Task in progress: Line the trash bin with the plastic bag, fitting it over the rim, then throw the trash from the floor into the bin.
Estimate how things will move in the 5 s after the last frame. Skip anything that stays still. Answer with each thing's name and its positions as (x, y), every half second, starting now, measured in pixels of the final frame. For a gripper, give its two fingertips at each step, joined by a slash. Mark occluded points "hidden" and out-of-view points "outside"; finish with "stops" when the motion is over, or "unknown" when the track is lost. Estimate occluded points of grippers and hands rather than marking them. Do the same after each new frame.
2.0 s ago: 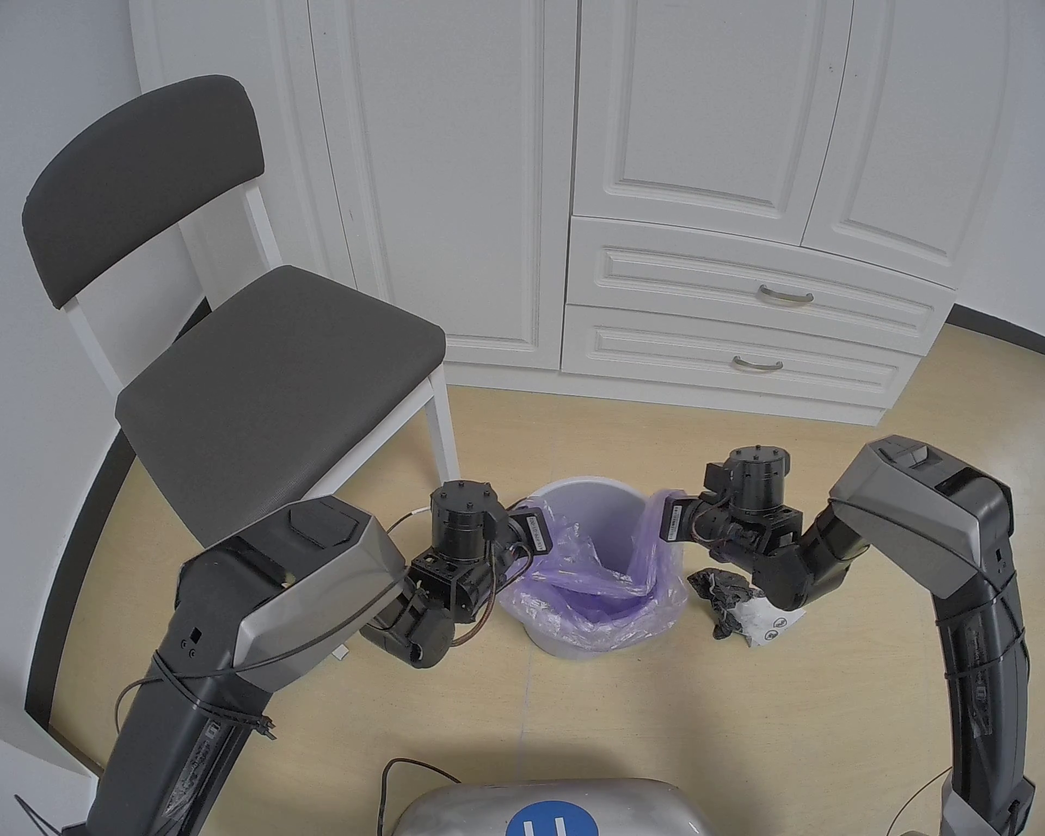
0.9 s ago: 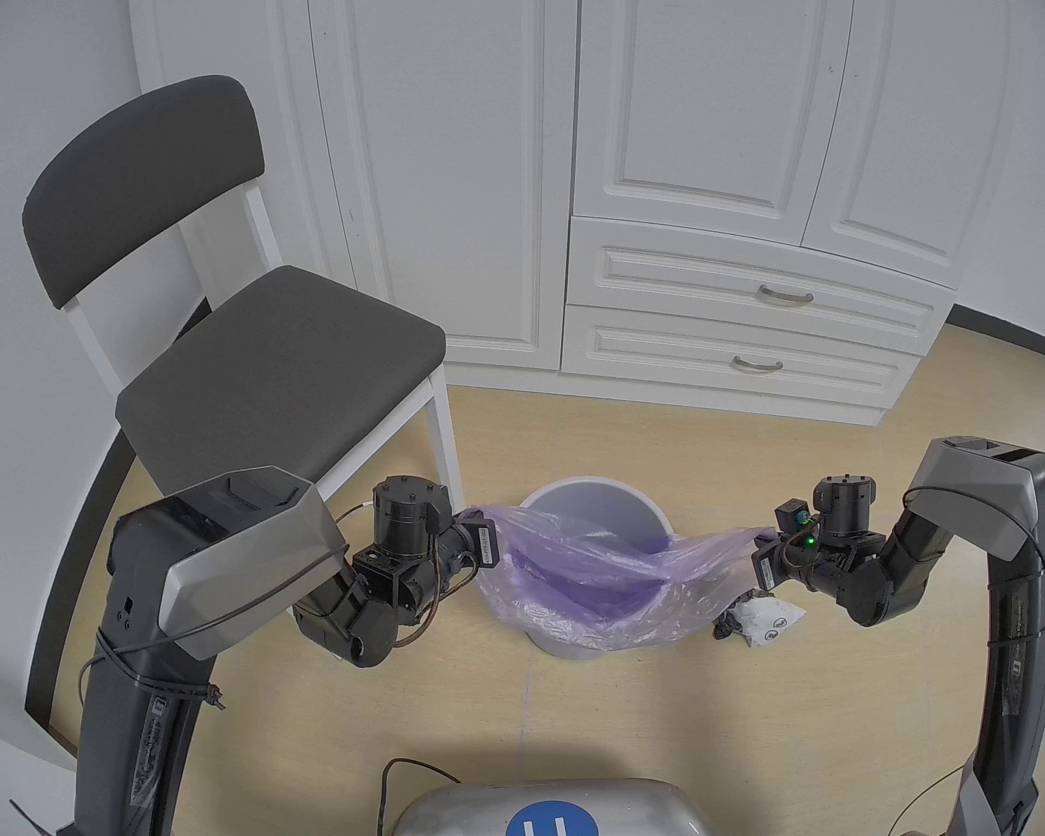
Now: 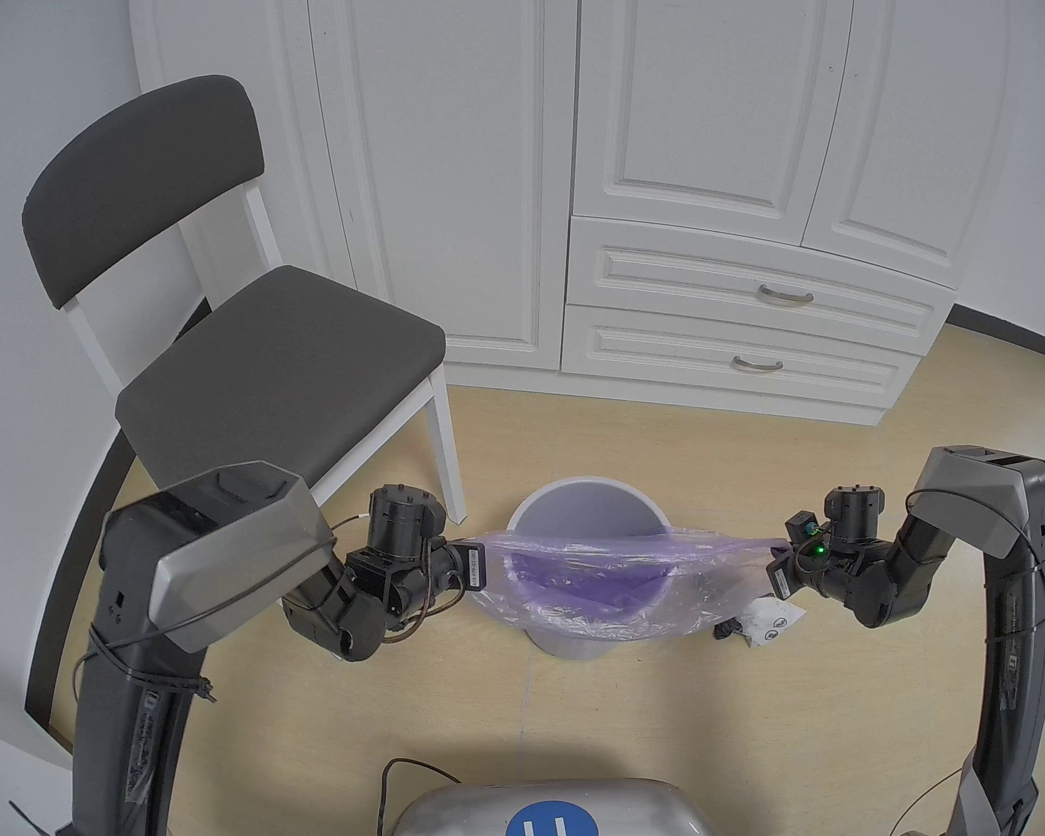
robot's left gripper: (463, 543)/(467, 543) (452, 540)/(456, 541) (470, 554)/(474, 554) (473, 540)/(477, 540) (448, 543)/(452, 543) (453, 541)/(457, 542) (459, 543)/(462, 543) (457, 544)/(461, 544) (454, 540)/(458, 540) (460, 539)/(463, 539) (443, 546)/(491, 549)
robot's right gripper: (776, 550)/(779, 548) (785, 562)/(788, 559) (775, 561)/(777, 559) (750, 537)/(753, 536) (756, 541)/(759, 540) (747, 550)/(766, 539) (731, 568)/(777, 539) (763, 565)/(791, 544) (777, 544)/(803, 530) (797, 498)/(827, 487) (705, 495)/(765, 468)

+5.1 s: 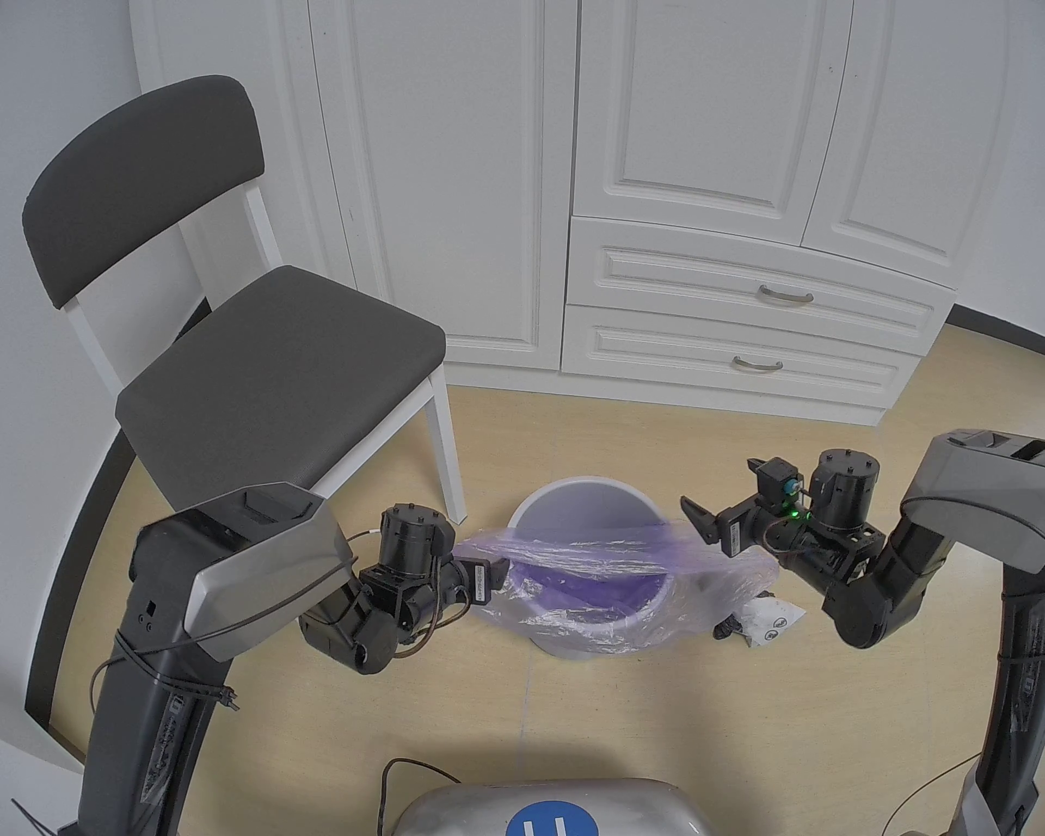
purple plastic bag: (609, 586) (606, 585) (604, 585) (607, 585) (609, 585) (609, 585) (608, 573) (607, 559) (606, 545) (601, 532) (593, 531)
robot's left gripper: (440, 554)/(505, 561) (471, 572)/(535, 605) (452, 556)/(522, 589) (440, 537)/(513, 566) (443, 533)/(516, 562) (444, 530)/(517, 559) (444, 525)/(518, 553) (443, 508)/(519, 535) (442, 495)/(520, 522) stops
robot's right gripper: (689, 499)/(752, 464) (648, 557)/(708, 504) (637, 592)/(693, 535) (622, 606)/(677, 551) (611, 591)/(669, 541) (595, 589)/(653, 544) (618, 561)/(621, 558) (597, 492)/(600, 490) (596, 456)/(599, 454) (596, 418)/(599, 417) (538, 416)/(607, 393)

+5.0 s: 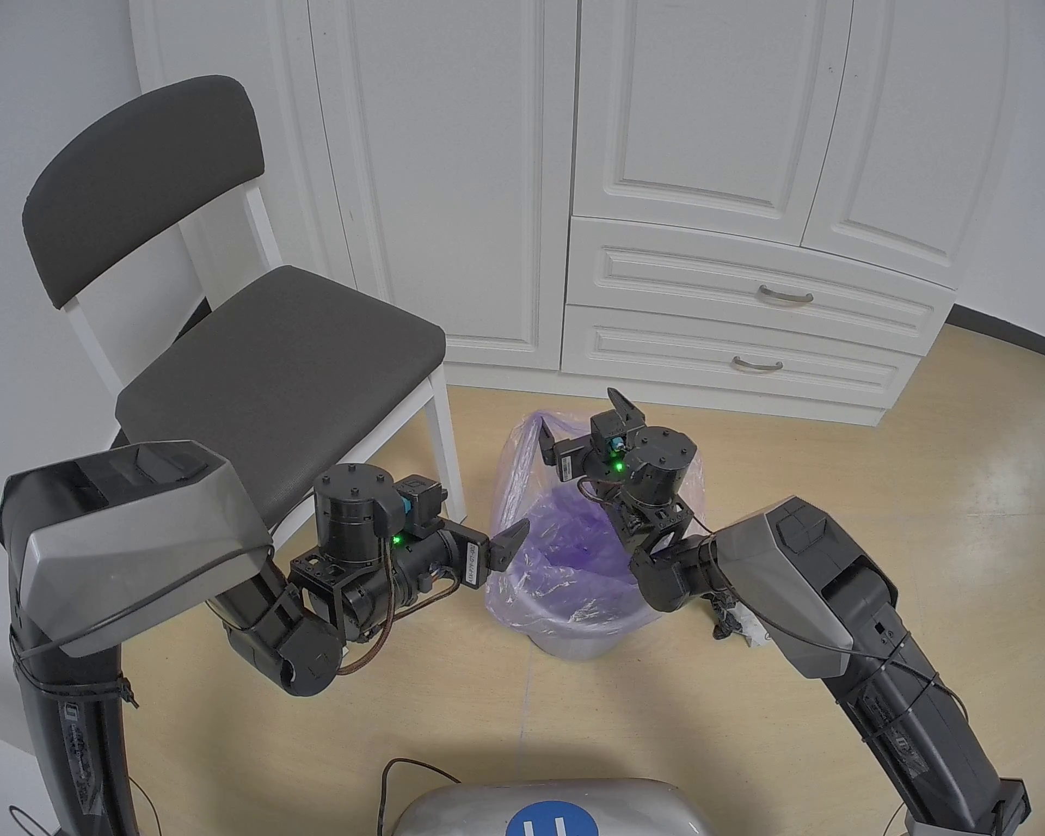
purple plastic bag: (593, 531) (594, 554) (596, 557) (594, 557) (596, 557) (594, 555) (587, 555) (584, 556) stops
robot's left gripper: (444, 494)/(523, 521) (447, 503)/(525, 532) (458, 530)/(533, 561) (465, 507)/(542, 533) (475, 497)/(549, 520) (451, 478)/(523, 490) (417, 482)/(485, 485) (411, 508)/(477, 512) (413, 534)/(476, 539) (411, 535)/(479, 540) (386, 539)/(459, 541)
robot's right gripper: (538, 416)/(607, 393) (550, 514)/(613, 477) (612, 539)/(680, 507) (658, 513)/(724, 500) (657, 498)/(717, 492) (621, 462)/(676, 473) (603, 452)/(652, 471) (615, 428)/(663, 448) (646, 410)/(698, 426) (653, 486)/(712, 476) (669, 538)/(726, 514)

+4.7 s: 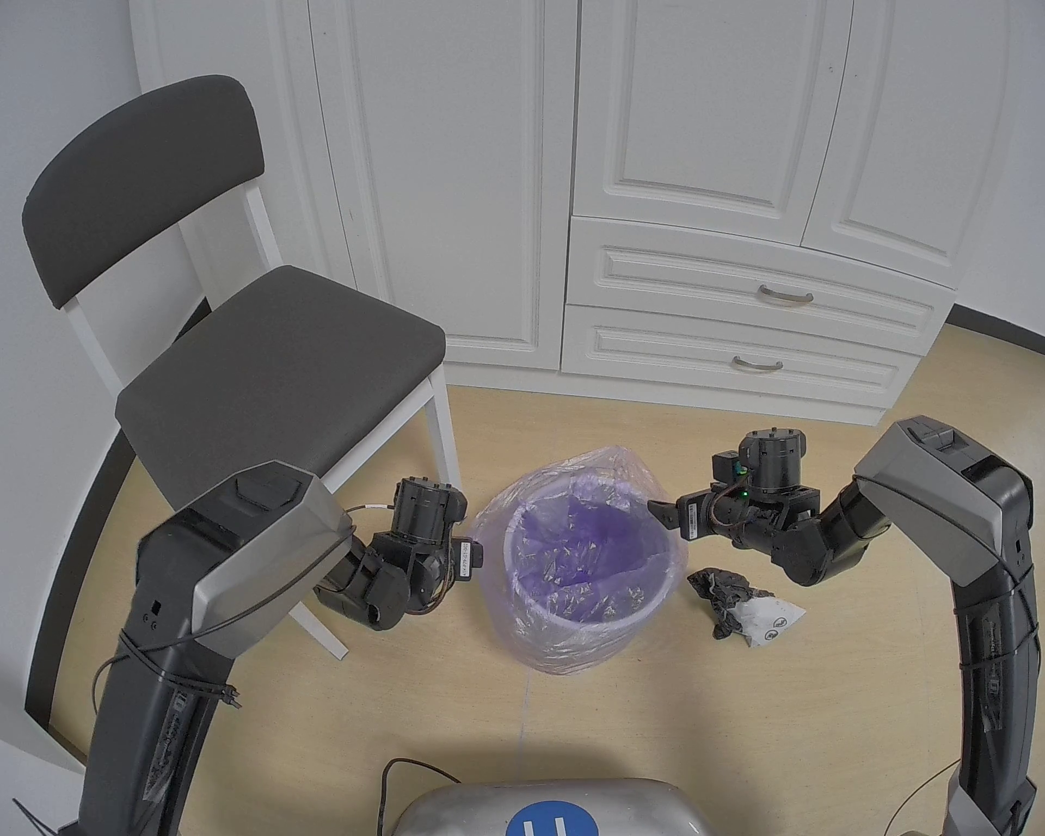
robot's left gripper: (402, 540)/(472, 544) (381, 534)/(456, 537) (379, 528)/(454, 529) (382, 535)/(457, 537) (384, 534)/(460, 536) (384, 535)/(460, 537) (383, 538)/(459, 540) (389, 540)/(466, 539) (378, 518)/(460, 524) (300, 458)/(389, 470) (266, 429)/(358, 442)
robot's right gripper: (652, 505)/(711, 488) (684, 540)/(739, 518) (671, 531)/(727, 513) (663, 553)/(718, 531) (692, 561)/(744, 535) (689, 570)/(741, 546) (689, 585)/(740, 561) (708, 557)/(761, 533) (647, 529)/(708, 494) (583, 541)/(645, 496) (595, 577)/(649, 528)

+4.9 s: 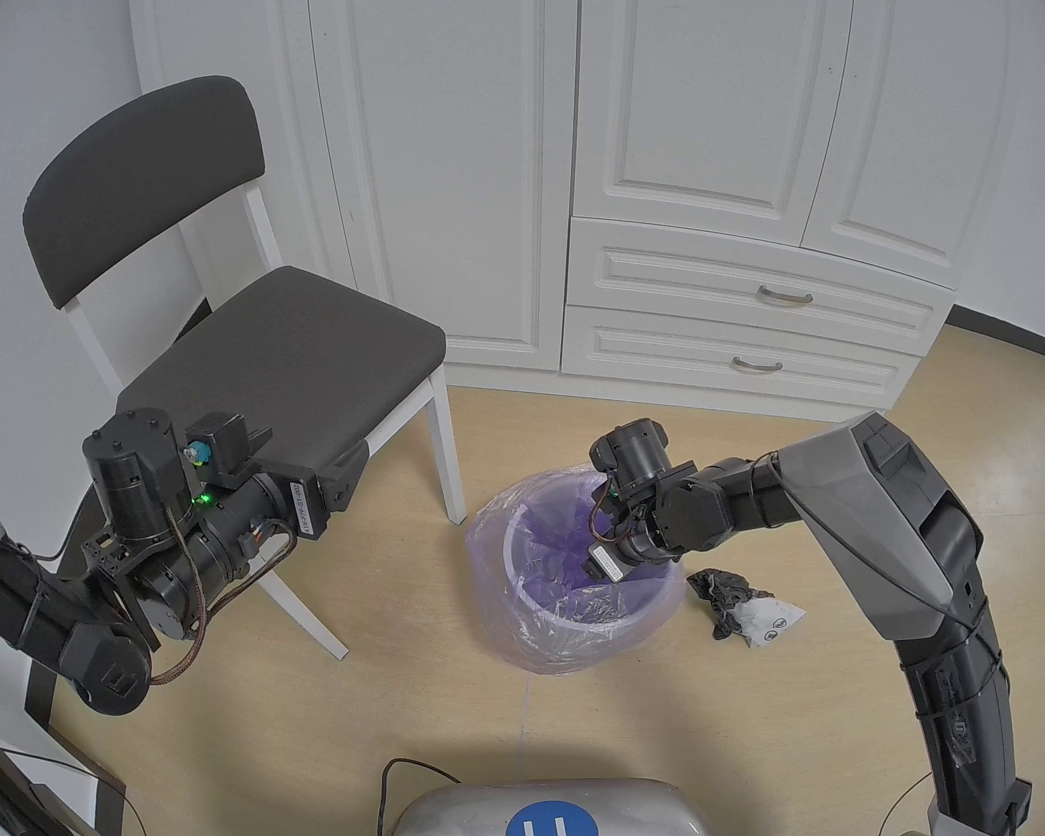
robot's left gripper: (269, 432)/(361, 445) (262, 427)/(355, 441) (269, 432)/(362, 448) (277, 440)/(371, 457) (292, 457)/(386, 477) (304, 472)/(396, 494) (352, 523)/(438, 549) (395, 560)/(468, 589) (415, 517)/(475, 543) (434, 544)/(481, 576) (433, 562)/(480, 593)
robot's right gripper: (591, 565)/(647, 518) (618, 618)/(668, 564) (614, 629)/(664, 571) (616, 627)/(668, 574) (624, 649)/(674, 595) (652, 636)/(702, 587) (687, 599)/(740, 561) (686, 577)/(745, 551) (688, 567)/(748, 544) (690, 556)/(749, 536) (686, 565)/(745, 545)

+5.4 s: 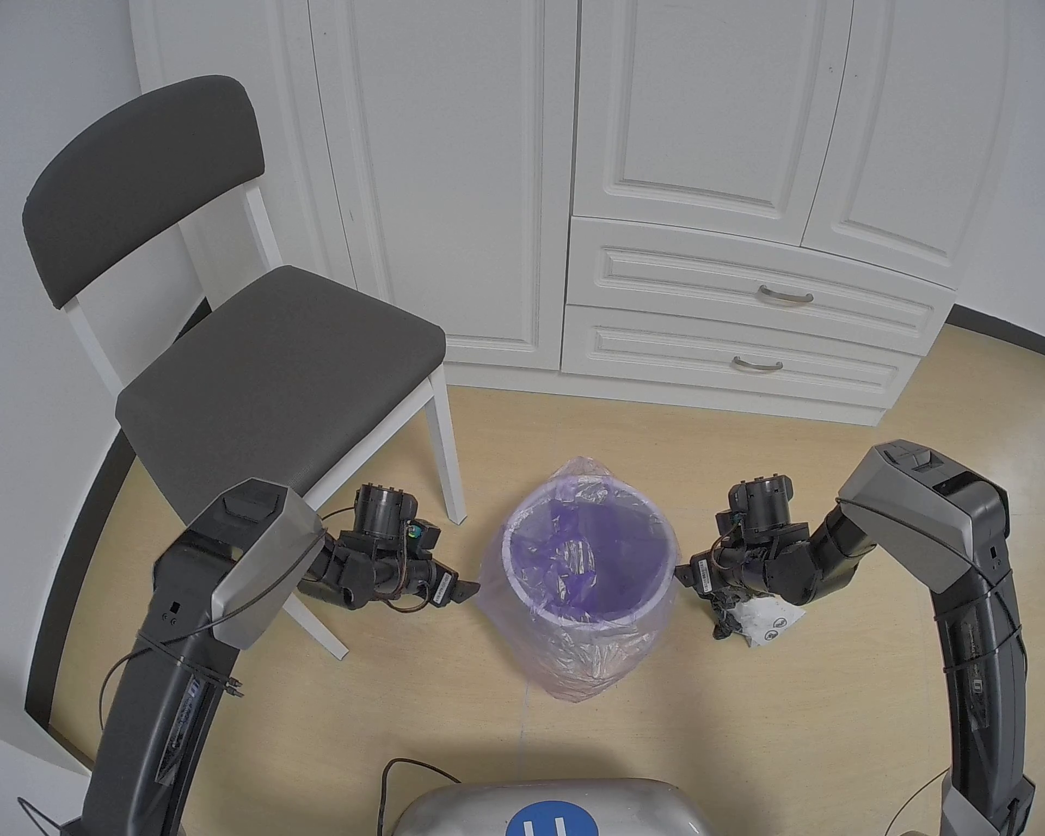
robot's left gripper: (424, 556)/(476, 586) (360, 571)/(419, 600) (306, 554)/(370, 578) (297, 558)/(363, 582) (281, 565)/(347, 587) (274, 567)/(340, 589) (274, 561)/(340, 583) (273, 560)/(339, 582) (273, 565)/(339, 587) (270, 565)/(336, 586) (265, 559)/(332, 581)
robot's right gripper: (679, 569)/(737, 548) (669, 565)/(724, 548) (661, 590)/(712, 572) (676, 580)/(727, 561) (700, 594)/(734, 552) (669, 612)/(703, 572) (656, 608)/(695, 575) (656, 589)/(697, 558) (662, 606)/(705, 577) (668, 599)/(713, 573) (695, 531)/(745, 510)

